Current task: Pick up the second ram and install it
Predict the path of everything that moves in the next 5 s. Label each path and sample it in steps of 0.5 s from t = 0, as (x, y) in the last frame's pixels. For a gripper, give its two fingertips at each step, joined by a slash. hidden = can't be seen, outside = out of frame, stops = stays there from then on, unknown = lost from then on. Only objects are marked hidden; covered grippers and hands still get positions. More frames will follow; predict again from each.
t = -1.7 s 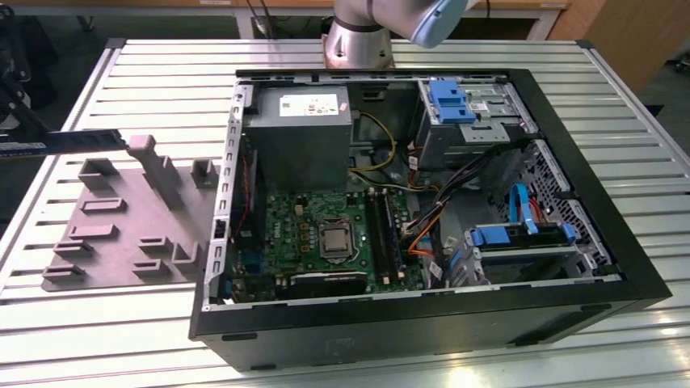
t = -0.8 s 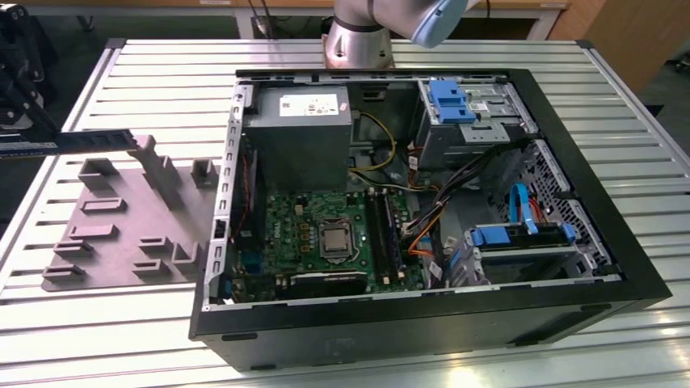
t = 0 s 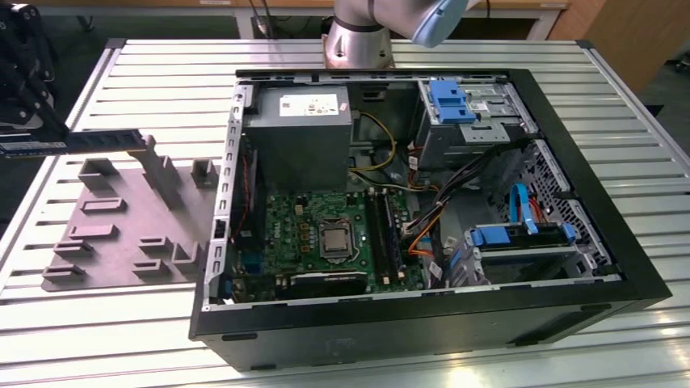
RAM stick: (64, 143) (70, 142) (77, 142) (83, 142) (90, 142) (97, 142) (103, 142) (110, 141) (118, 141) (124, 141) (130, 141)
gripper: (61, 145)/(60, 146) (66, 145)/(66, 146) (72, 145)/(72, 146) (78, 145)/(77, 146) (84, 144)/(84, 146) (91, 144)/(91, 145) (98, 144)/(98, 145) (105, 144)/(104, 145) (111, 143)/(111, 144) (118, 143)/(117, 144) (124, 143)/(124, 144)

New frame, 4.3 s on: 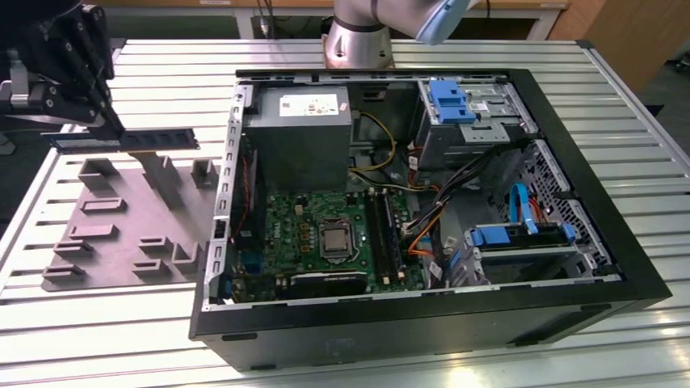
RAM stick: (122, 141) (128, 141) (134, 141) (140, 141) (146, 141) (153, 140) (159, 140) (164, 140) (170, 140) (176, 140) (182, 140)
gripper: (115, 143)/(115, 144) (122, 143)/(121, 144) (128, 143)/(128, 144) (134, 142)/(133, 144) (140, 142)/(139, 143) (146, 142)/(145, 143) (152, 142)/(151, 143) (158, 142)/(157, 143) (164, 141)/(163, 142) (170, 141)/(170, 142) (176, 141)/(176, 142)

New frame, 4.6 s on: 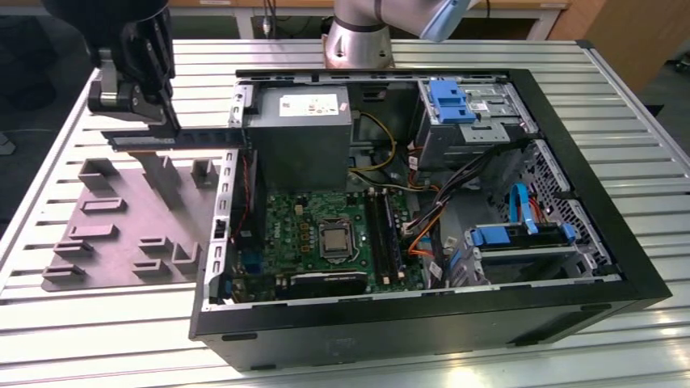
RAM stick: (177, 140) (183, 140) (189, 140) (195, 139) (201, 139) (207, 139) (213, 139) (222, 139) (232, 138) (241, 138) (249, 137)
gripper: (171, 141)/(171, 142) (177, 141)/(177, 142) (183, 141)/(183, 142) (190, 140)/(190, 141) (196, 140)/(196, 141) (202, 140)/(202, 141) (209, 140)/(208, 141) (219, 139)/(219, 140) (227, 139)/(227, 140) (235, 139)/(235, 140) (243, 138)/(242, 139)

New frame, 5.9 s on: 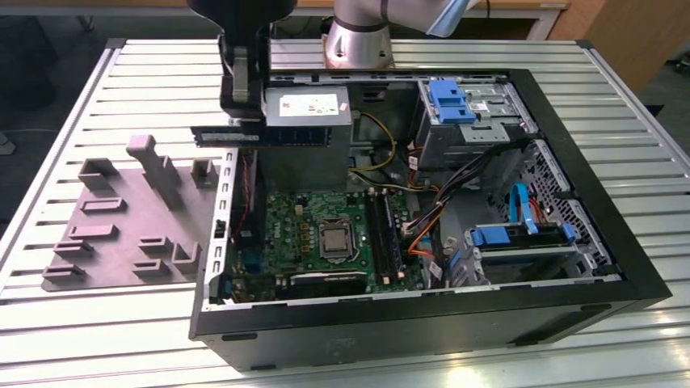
RAM stick: (262, 137) (269, 137) (277, 136) (285, 136) (292, 136) (299, 136) (306, 135) (312, 135) (317, 135) stops
gripper: (255, 138)/(255, 139) (262, 138)/(262, 139) (270, 137)/(270, 138) (278, 137)/(278, 138) (285, 137)/(285, 138) (293, 136)/(293, 137) (300, 136)/(300, 137) (307, 136)/(307, 137) (312, 136)/(312, 137) stops

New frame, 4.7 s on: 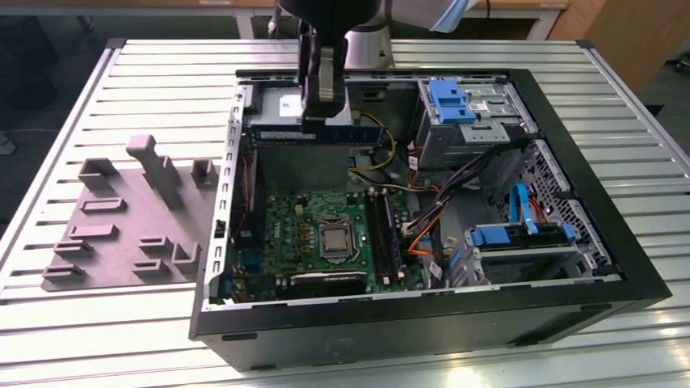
RAM stick: (317, 135) (319, 137) (322, 140) (325, 143) (328, 145) (332, 146) (335, 147) (339, 149) (339, 151) (340, 154) (340, 157)
gripper: (313, 136)/(313, 137) (314, 138)/(314, 139) (318, 142)/(318, 143) (320, 144)/(320, 145) (324, 146)/(324, 147) (328, 147)/(328, 148) (332, 148)/(332, 149) (334, 149)/(334, 151) (335, 152)/(335, 153) (336, 156)/(336, 157) (336, 159)/(336, 160)

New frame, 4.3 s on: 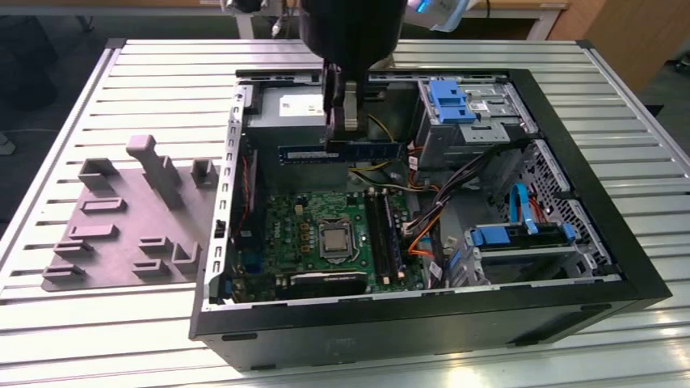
RAM stick: (340, 153) (340, 156) (341, 158) (341, 161) (342, 163) (344, 165) (346, 167) (348, 168) (351, 170) stops
gripper: (335, 154)/(335, 155) (336, 158)/(336, 159) (337, 161)/(337, 162) (337, 163)/(337, 164) (337, 165)/(337, 166) (337, 166)/(338, 167) (341, 168)/(341, 169) (345, 169)/(345, 170) (347, 171)/(347, 172) stops

